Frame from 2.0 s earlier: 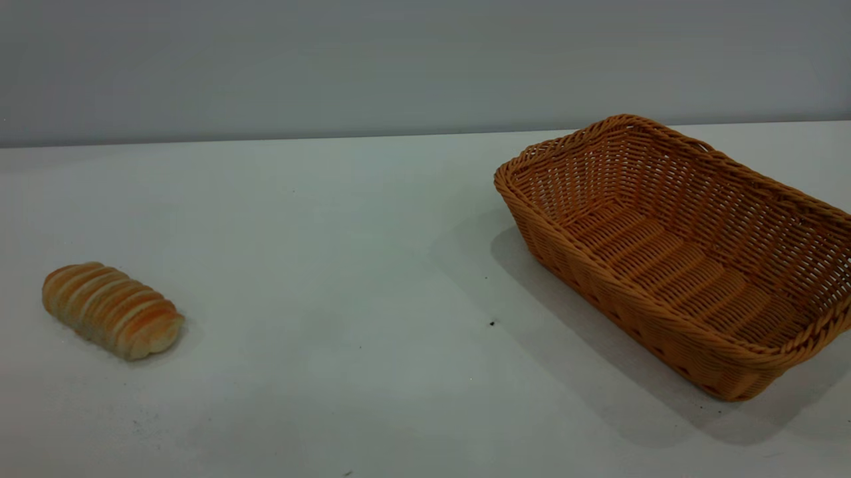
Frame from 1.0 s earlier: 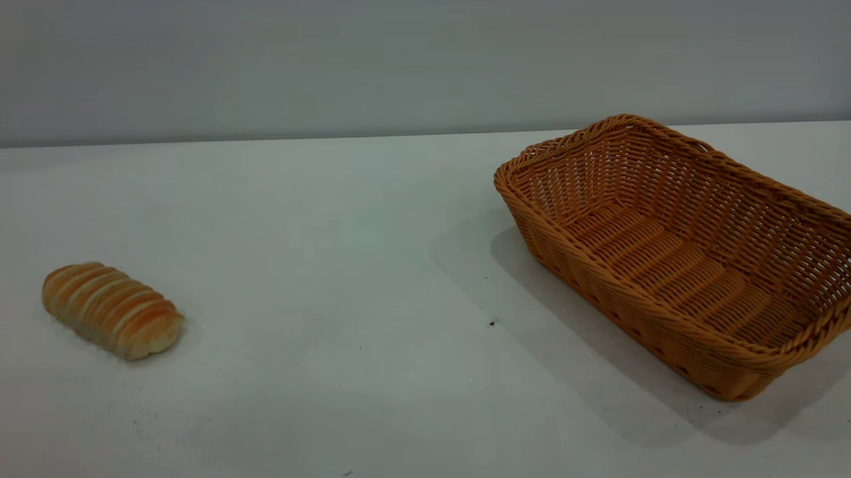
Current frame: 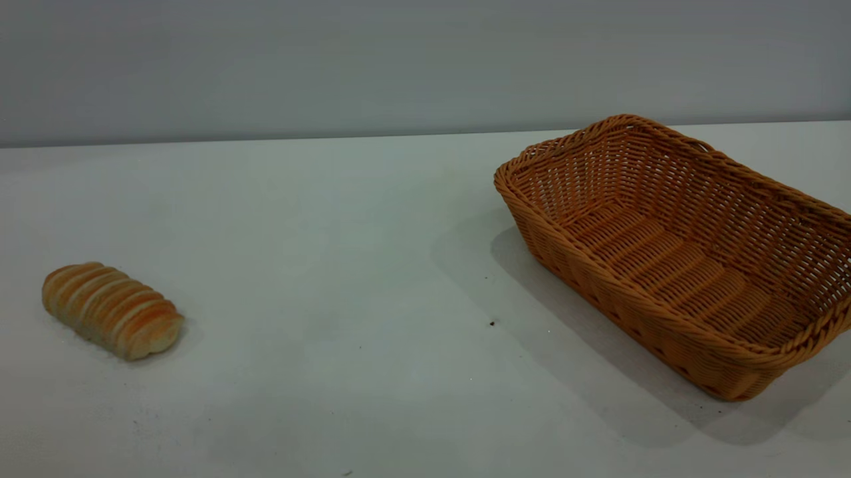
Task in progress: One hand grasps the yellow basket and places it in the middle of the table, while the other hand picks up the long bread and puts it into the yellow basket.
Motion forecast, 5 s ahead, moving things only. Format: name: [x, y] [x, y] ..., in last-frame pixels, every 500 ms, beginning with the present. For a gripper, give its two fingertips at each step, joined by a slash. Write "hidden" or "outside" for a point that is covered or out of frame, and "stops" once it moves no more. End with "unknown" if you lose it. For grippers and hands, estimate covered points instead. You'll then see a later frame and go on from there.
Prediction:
orange-yellow wicker basket: [685, 258] [685, 258] [685, 258] [685, 258] [685, 258] [685, 258] [685, 258] [629, 249] [505, 251] [448, 278] [416, 296]
robot's right gripper: outside outside outside [834, 197]/outside [838, 240]/outside [817, 303]/outside [791, 339]/[842, 360] [786, 291]/[792, 293] [661, 253]/[666, 253] [596, 303]/[602, 304] [557, 298]/[609, 298]

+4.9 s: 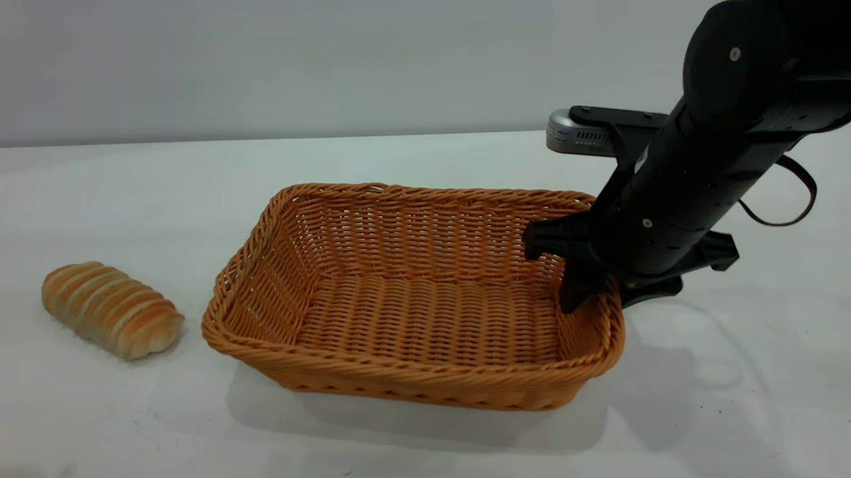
long ridged bread: [112, 311] [112, 311] [112, 311] [112, 311] [112, 311] [115, 312] [107, 236] [236, 142] [377, 178] [404, 218] [405, 223]
robot's left gripper: outside outside [59, 205]/[109, 183] [106, 269]/[148, 241] [97, 318]/[138, 291] [112, 326]/[133, 312] [110, 268]/[114, 265] [205, 140]/[210, 138] [386, 193]/[389, 192] [368, 181]/[411, 179] [291, 79]/[333, 75]
robot's right gripper: [567, 302]/[599, 303] [575, 271]/[641, 243] [614, 138]/[673, 116] [633, 110]/[696, 91] [617, 119]/[679, 102] [609, 122]/[669, 106] [608, 123]/[668, 107] [602, 117]/[661, 101] outside outside outside

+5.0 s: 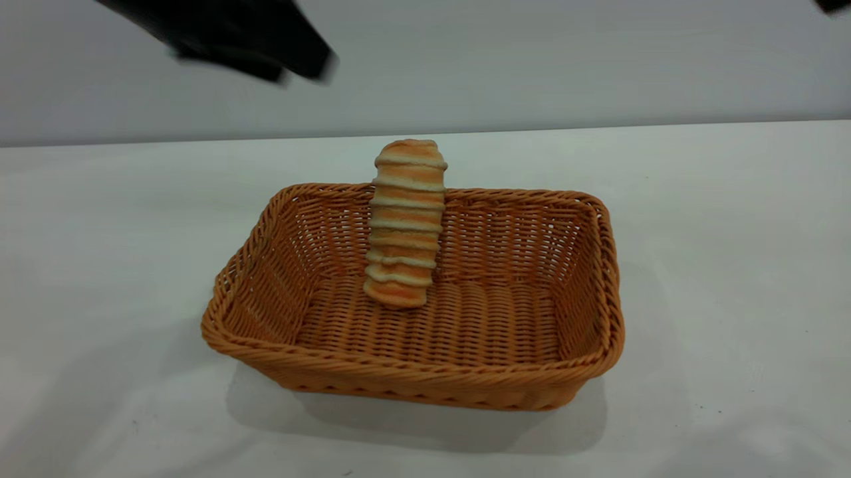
robot's left gripper: [270, 62]/[311, 58] outside outside outside outside outside outside outside outside outside outside

